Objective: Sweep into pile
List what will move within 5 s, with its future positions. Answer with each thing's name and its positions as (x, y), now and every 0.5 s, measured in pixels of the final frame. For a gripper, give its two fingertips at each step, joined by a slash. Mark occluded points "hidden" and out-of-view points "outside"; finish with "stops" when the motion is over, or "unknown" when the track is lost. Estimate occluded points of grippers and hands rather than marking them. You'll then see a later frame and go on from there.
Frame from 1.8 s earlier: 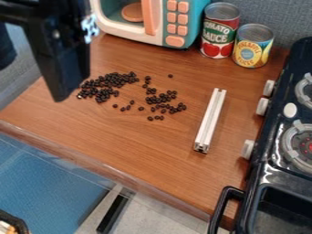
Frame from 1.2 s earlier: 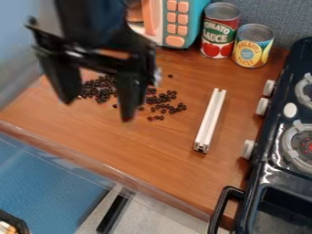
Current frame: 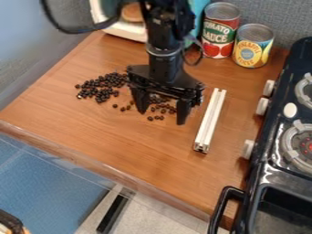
silver aluminum bar: (211, 120) (211, 120) (211, 120) (211, 120) (211, 120) (206, 122) (194, 119) (166, 98) (144, 85) (124, 78) (108, 78)
black beans: (128, 93) (128, 93) (128, 93) (128, 93) (128, 93) (128, 93) (127, 93) (122, 89) (113, 87) (102, 86) (92, 85)
black robot gripper: (142, 113)/(180, 124) (169, 107)/(208, 117) (190, 114)/(229, 123) (195, 119)/(227, 128) (199, 125)/(225, 132) (195, 128)/(214, 133) (184, 124)/(202, 130) (155, 103)/(174, 108) (134, 90)/(152, 94) (114, 84)/(132, 88) (99, 83)/(117, 86)

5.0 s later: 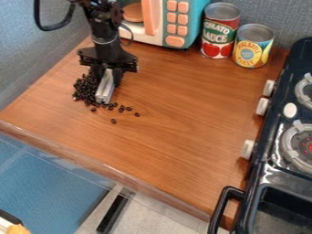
silver aluminum bar: (108, 78) (101, 82) (104, 83) (125, 86) (148, 106) (139, 112) (120, 108) (106, 101) (94, 93) (88, 88) (93, 89)
black beans: (92, 85) (86, 87) (83, 88) (83, 88) (83, 88) (83, 88) (82, 87) (81, 86) (78, 85) stops
black robot gripper: (99, 83)/(117, 86) (91, 88)/(109, 91) (94, 92)/(113, 93) (115, 94)/(135, 96) (139, 112)/(157, 117) (129, 115)/(146, 122) (109, 110)/(125, 118) (95, 102)/(111, 111) (84, 95)/(99, 103) (78, 90)/(93, 99) (83, 91)/(99, 99)

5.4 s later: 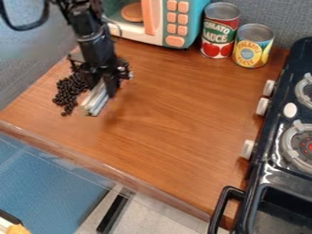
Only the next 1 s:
silver aluminum bar: (104, 87) (145, 99) (166, 104)
black robot gripper: (95, 89)/(112, 97) (136, 104)/(154, 110) (154, 110)/(173, 114)

